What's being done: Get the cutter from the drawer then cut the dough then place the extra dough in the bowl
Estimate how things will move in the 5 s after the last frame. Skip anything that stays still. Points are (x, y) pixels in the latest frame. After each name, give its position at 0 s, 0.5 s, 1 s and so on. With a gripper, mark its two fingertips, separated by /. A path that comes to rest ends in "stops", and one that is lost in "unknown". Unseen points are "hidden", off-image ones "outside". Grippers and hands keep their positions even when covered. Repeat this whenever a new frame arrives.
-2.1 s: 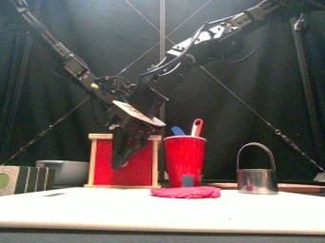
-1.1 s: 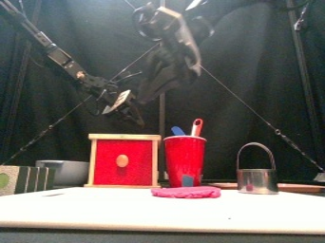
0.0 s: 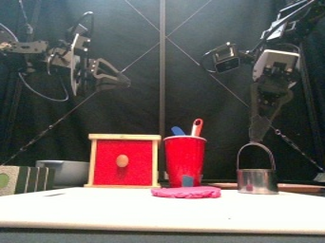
metal cutter with handle: (257, 174) (257, 174) (231, 154) (186, 157) (186, 163) (187, 165) stops
robot's left gripper: (121, 79)/(122, 75) (116, 83)/(117, 79) (108, 93)/(109, 89) (95, 108)/(95, 105) (94, 109)/(95, 106) (94, 109)/(95, 105) (95, 109)/(95, 105) (110, 93)/(110, 89) (134, 100)/(134, 96) (145, 93)/(144, 89) (148, 108)/(145, 92)
robot's right gripper: (252, 126)/(250, 132) (247, 149)/(244, 150) (223, 114)/(223, 120) (179, 126)/(181, 130) (182, 128)/(184, 133) (181, 130)/(183, 134) (176, 123)/(180, 133) (191, 64)/(190, 88) (249, 75)/(240, 104) (254, 73)/(239, 102) (220, 114)/(211, 135)

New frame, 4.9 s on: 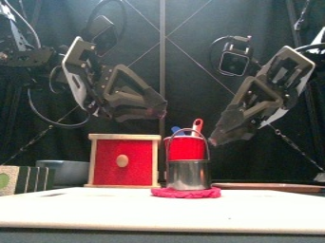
robot's left gripper: (148, 106)/(146, 92) (144, 129)/(141, 116) (155, 143)/(151, 133) (156, 143)/(154, 134) (156, 144)/(154, 136) (156, 146)/(154, 139) (154, 150)/(150, 146) (148, 158)/(143, 155) (143, 169)/(138, 168) (146, 172)/(142, 171) (147, 177)/(143, 176)
robot's right gripper: (225, 111)/(215, 133) (211, 108)/(204, 131) (200, 123)/(195, 144) (207, 128)/(201, 148) (210, 128)/(203, 149) (210, 131)/(204, 148) (209, 136)/(206, 146) (217, 147)/(213, 155) (221, 158)/(217, 165) (224, 166)/(221, 173) (227, 178)/(223, 184)

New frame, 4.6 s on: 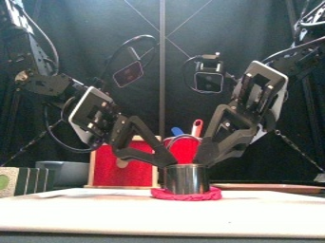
robot's left gripper: (147, 174)/(143, 173) (147, 176)/(143, 176) (146, 179)/(142, 179) (146, 179)/(143, 178) (146, 180)/(142, 179) (142, 186)/(138, 186) (143, 186)/(138, 186) (142, 186)/(139, 186) (143, 185)/(139, 185) (144, 181)/(140, 180) (143, 174)/(137, 171)
robot's right gripper: (224, 170)/(221, 177) (227, 178)/(224, 184) (228, 180)/(224, 186) (228, 180)/(224, 186) (227, 180)/(223, 186) (227, 181)/(224, 187) (224, 179)/(221, 185) (218, 179)/(215, 186) (216, 173)/(212, 181) (213, 147)/(207, 162) (207, 140)/(200, 159)

